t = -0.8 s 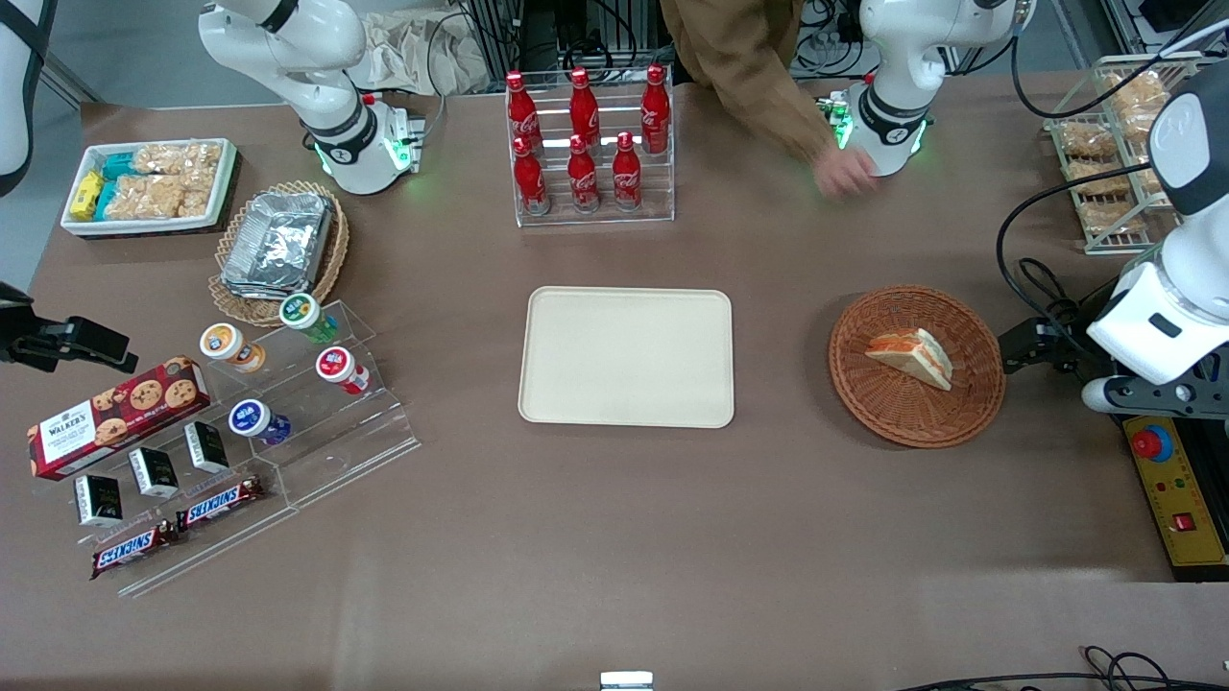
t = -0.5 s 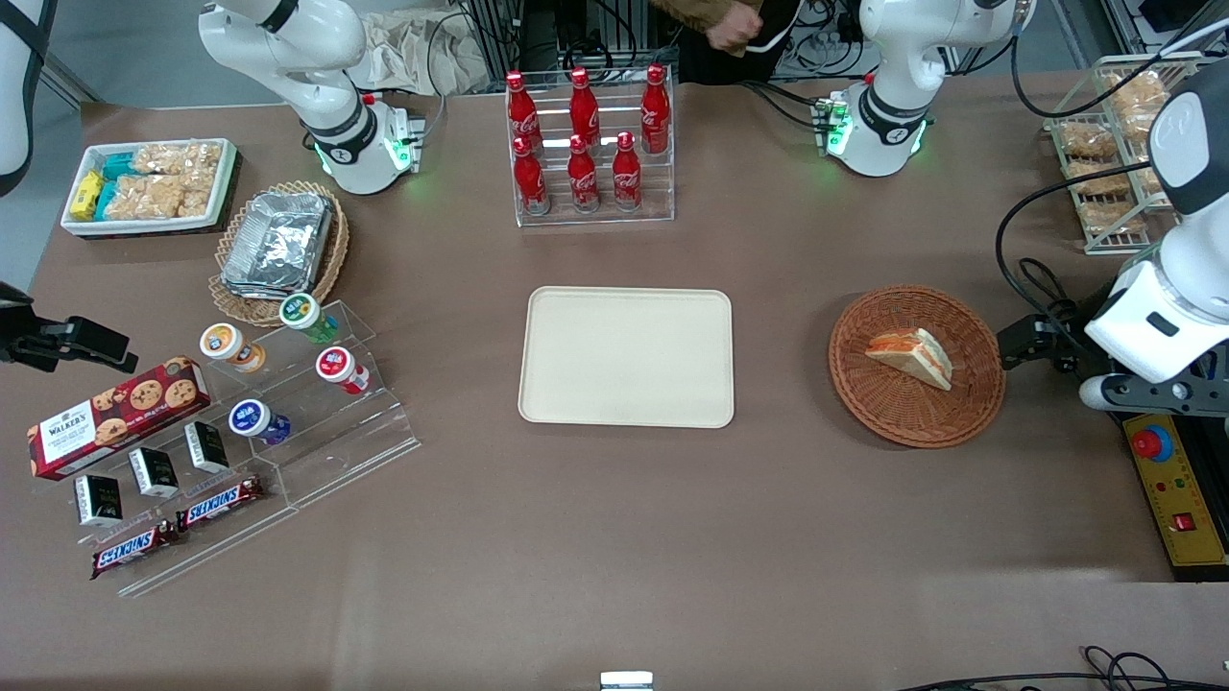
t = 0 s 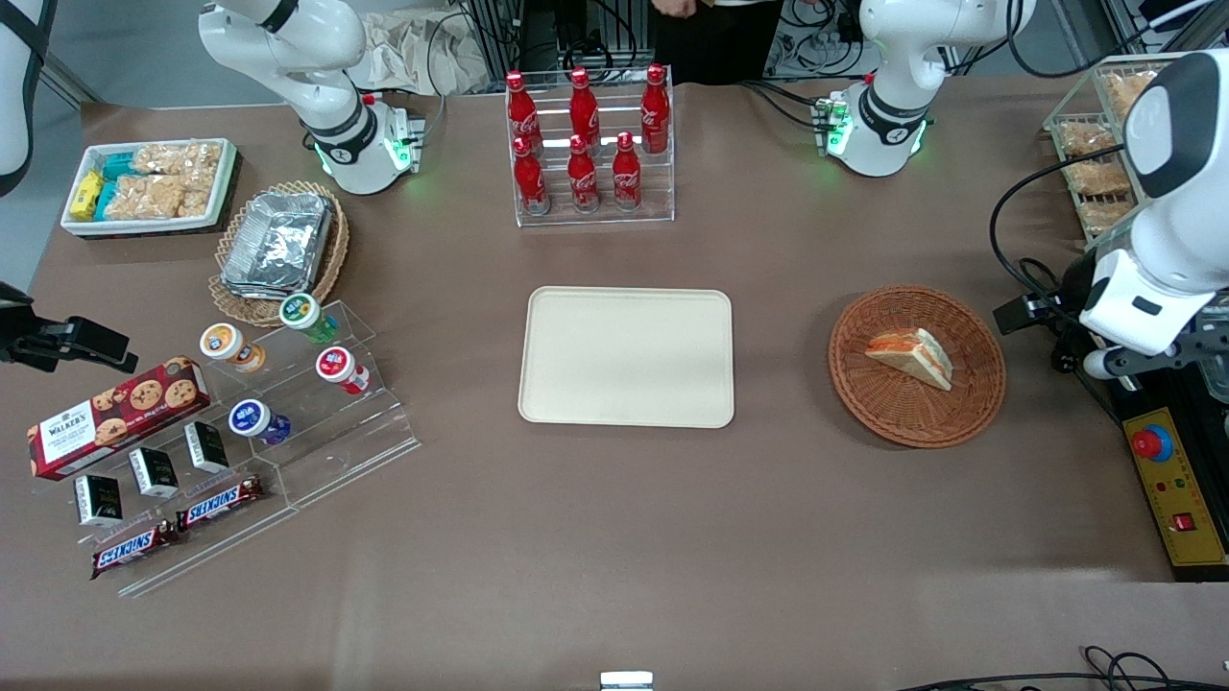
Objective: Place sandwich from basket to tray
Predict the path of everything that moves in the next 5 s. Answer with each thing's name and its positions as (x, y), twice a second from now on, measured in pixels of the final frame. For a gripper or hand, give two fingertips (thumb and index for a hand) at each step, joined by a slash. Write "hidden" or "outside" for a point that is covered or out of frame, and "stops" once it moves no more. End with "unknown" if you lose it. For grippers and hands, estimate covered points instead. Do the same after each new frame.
triangular wrapped sandwich: (912, 355) (912, 355) (912, 355) (913, 355) (915, 356) (927, 353) (966, 339) (916, 338) (790, 359) (721, 376) (701, 382)
human hand: (693, 6)/(686, 15) (611, 16)/(603, 27) (571, 24)/(561, 36) (601, 27)/(590, 40) outside outside (551, 17)/(541, 29) outside outside outside (670, 6)/(661, 13)
gripper: (1002, 330)/(1071, 313) (978, 353)/(1015, 311) (954, 372)/(969, 324) (918, 383)/(928, 336) (899, 369)/(910, 326) (915, 350)/(919, 337) (963, 336)/(967, 326) (925, 317)/(934, 309) (769, 318)/(780, 315) (698, 342)/(707, 341) (693, 350)/(716, 347)

